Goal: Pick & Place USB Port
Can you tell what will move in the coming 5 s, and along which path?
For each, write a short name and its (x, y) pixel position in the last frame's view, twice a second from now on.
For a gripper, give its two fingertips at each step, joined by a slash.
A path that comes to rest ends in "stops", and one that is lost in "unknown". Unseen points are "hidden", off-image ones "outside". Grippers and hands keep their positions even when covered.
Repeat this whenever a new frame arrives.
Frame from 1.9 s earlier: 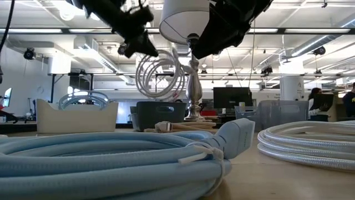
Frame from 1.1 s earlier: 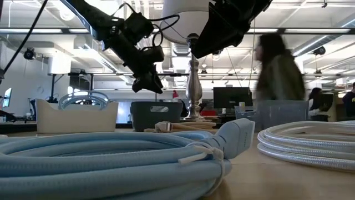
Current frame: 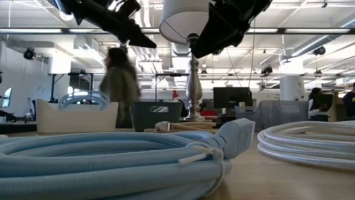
robot's left gripper: (154, 45)/(154, 46) (154, 51)/(154, 50) stops
robot's right gripper: (193, 53)/(195, 56) (193, 53)/(195, 56) (192, 52)/(195, 55) (174, 29)/(177, 32) outside/(184, 5) (186, 12)/(188, 16) (185, 17)/(188, 20) (185, 22)/(188, 24) (202, 0)/(204, 4) outside outside

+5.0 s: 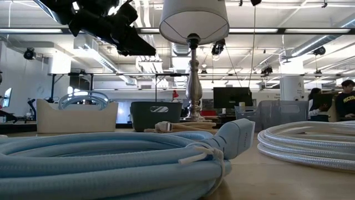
white coiled USB cable: (319, 144) (319, 144) (319, 144) (319, 144) (319, 142) (321, 136) (322, 130) (263, 90) (205, 51) (192, 45) (187, 50)
robot's left gripper: (153, 53)/(154, 50) (154, 52)/(154, 49) (142, 4)/outside outside outside outside (145, 6)/outside (149, 15)/(146, 3) (159, 35)/(161, 24) (170, 26)/(171, 12) (169, 30)/(172, 19)
robot's right gripper: outside (230, 38)/(232, 41) (231, 36)/(233, 40) (235, 42)/(236, 47) (290, 82)/(286, 91) (318, 149)/(311, 148) (317, 123)/(316, 123) (251, 64)/(251, 64) (205, 41)/(206, 41) (200, 43)/(201, 43) (196, 43)/(196, 43)

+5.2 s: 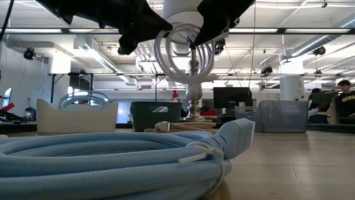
white coiled USB cable: (185, 54) (174, 64) (163, 72) (152, 79) (152, 89) (161, 100) (164, 103) stops
beige coiled USB cable: (183, 128) (183, 128) (183, 128) (183, 128) (183, 128) (183, 128) (183, 128) (183, 128) (183, 128) (185, 128) (202, 114)
robot's left gripper: (169, 34)/(170, 29) (163, 41)/(164, 40) (147, 38)/(148, 38) (141, 66)/(143, 66) (143, 69)/(144, 69) (158, 80)/(166, 81) (166, 58)/(174, 56) (166, 33)/(171, 27) (165, 31)/(170, 24) (164, 34)/(169, 28) (161, 40)/(165, 34)
robot's right gripper: (196, 44)/(197, 43) (203, 35)/(206, 34) (220, 31)/(223, 31) (220, 35)/(224, 35) (221, 36)/(224, 36) (221, 37)/(224, 37) (220, 51)/(223, 53) (203, 57)/(206, 61) (187, 103)/(190, 103) (182, 138)/(184, 135) (195, 128)/(196, 127)

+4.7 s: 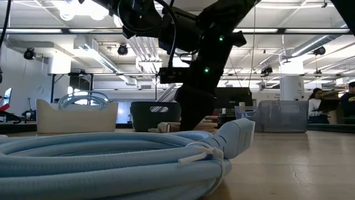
beige coiled USB cable: (185, 128) (213, 104) (254, 69) (261, 92) (267, 116) stops
robot's left gripper: (163, 36)/(168, 30) (161, 40)/(165, 34) (161, 40)/(166, 34) (161, 40)/(166, 33) (161, 40)/(166, 33) (161, 40)/(166, 34) (161, 41)/(166, 34) (158, 49)/(163, 43) (162, 43)/(167, 36) (165, 39)/(169, 31) (166, 38)/(169, 29)
robot's right gripper: (182, 137)/(183, 135) (207, 104)/(207, 104) (243, 74)/(243, 73) (249, 101)/(250, 100) (248, 110)/(252, 107) (239, 97)/(244, 94) (266, 69)/(268, 68) outside outside outside outside

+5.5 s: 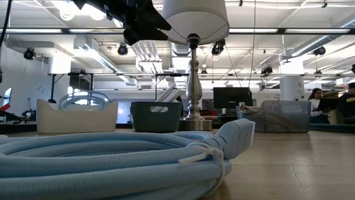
beige coiled USB cable: hidden hidden (300, 55) (285, 60) (273, 86) (266, 104) (264, 109) stops
robot's left gripper: (165, 38)/(169, 29) (165, 39)/(169, 30) (171, 26)/(175, 16) (173, 19)/(177, 8) (173, 19)/(177, 9) (173, 19)/(176, 9) (173, 20)/(176, 10) (164, 38)/(165, 29) (101, 62)/(89, 50) (3, 113)/outside outside
robot's right gripper: outside outside (292, 48)/(292, 48) (269, 59)/(269, 59) (261, 82)/(261, 82) (255, 89)/(257, 89) (257, 90)/(262, 91) (231, 68)/(235, 71) (225, 56)/(227, 59) (224, 65)/(226, 68) (224, 75)/(225, 78)

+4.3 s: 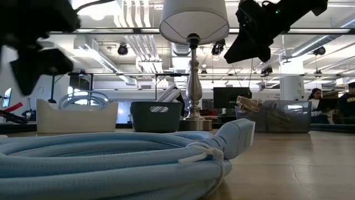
beige coiled USB cable: (2, 138) (3, 137) (5, 136) (57, 99) (124, 94) (151, 98) (162, 97) (160, 95) (153, 94) (148, 106) (142, 118)
robot's left gripper: (29, 88)/outside (1, 134)/outside outside (98, 78)/(95, 77) (144, 63)/(142, 64) (163, 71)/(163, 73) (168, 65)/(167, 66) (167, 60)/(167, 62) (171, 55)/(171, 56) (168, 58)/(167, 60) (133, 100)/(129, 99)
robot's right gripper: (224, 59)/(227, 62) (224, 74)/(225, 76) (222, 73)/(223, 76) (205, 53)/(207, 57) (186, 55)/(189, 65) (177, 63)/(182, 73) (174, 69)/(179, 78) (184, 78)/(187, 85) (178, 71)/(181, 77) (179, 73)/(180, 75) (169, 89)/(171, 92)

